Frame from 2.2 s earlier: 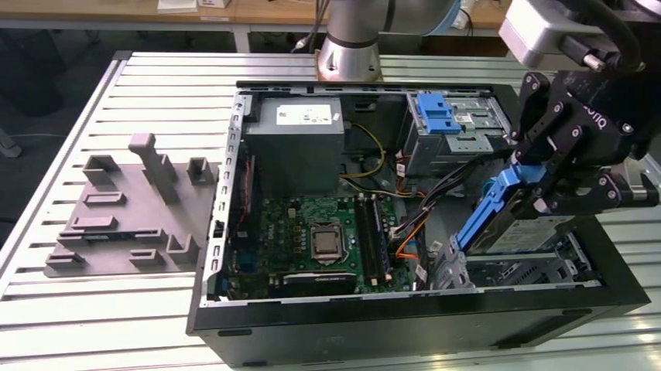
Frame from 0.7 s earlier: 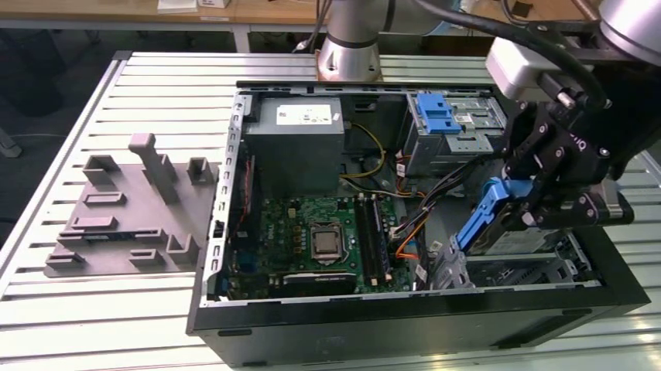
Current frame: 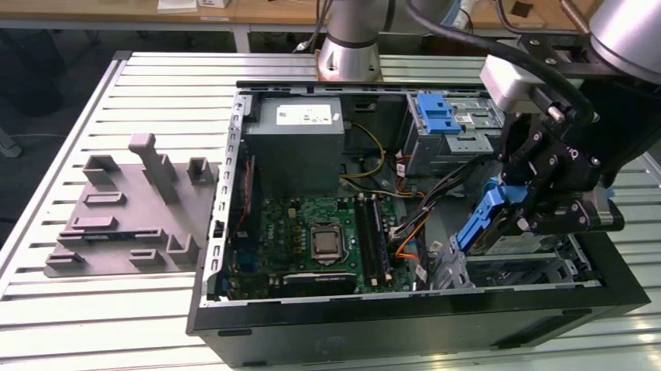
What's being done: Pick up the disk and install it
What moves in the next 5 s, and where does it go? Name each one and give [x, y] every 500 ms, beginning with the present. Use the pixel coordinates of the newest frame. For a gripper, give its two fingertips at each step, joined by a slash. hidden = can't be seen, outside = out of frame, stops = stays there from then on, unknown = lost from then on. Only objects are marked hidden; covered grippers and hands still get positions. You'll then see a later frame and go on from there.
hard drive in blue caddy: [515, 230] [512, 233] [510, 237] [507, 240] [504, 243] [495, 257] [492, 263] stops
gripper: [497, 208]/[507, 231] [494, 212]/[504, 235] [492, 215]/[501, 238] [489, 219]/[498, 241] [487, 222]/[496, 244] [486, 222]/[495, 246] [484, 217]/[498, 251] [485, 222]/[495, 247] [488, 231]/[491, 238] stops

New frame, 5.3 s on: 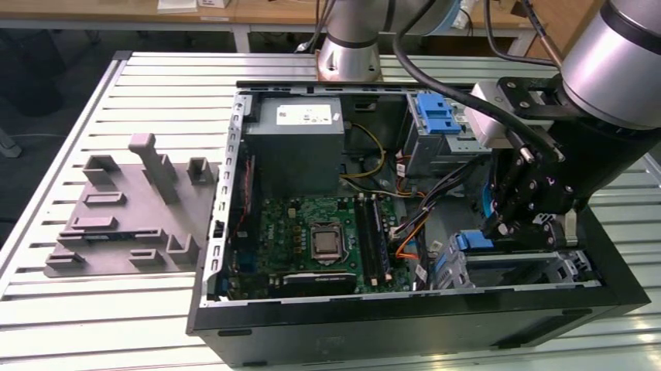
gripper: [490, 234]/[490, 234] [490, 234]/[490, 235] [497, 234]/[497, 234] [509, 233]/[509, 234] [511, 233]/[511, 234] [514, 232]/[514, 233] [516, 230]/[516, 230] [516, 229]/[516, 229] [516, 226]/[516, 226] [520, 222]/[521, 222] [524, 217]/[525, 217]

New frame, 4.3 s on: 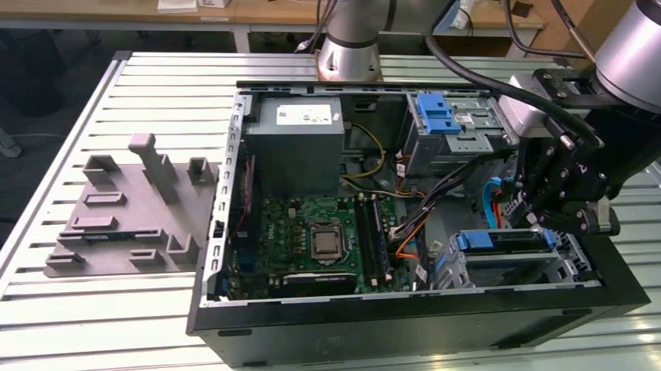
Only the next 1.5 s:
gripper: [518, 224]/[518, 224] [523, 219]/[524, 219] [525, 213]/[525, 214] [525, 207]/[525, 207]

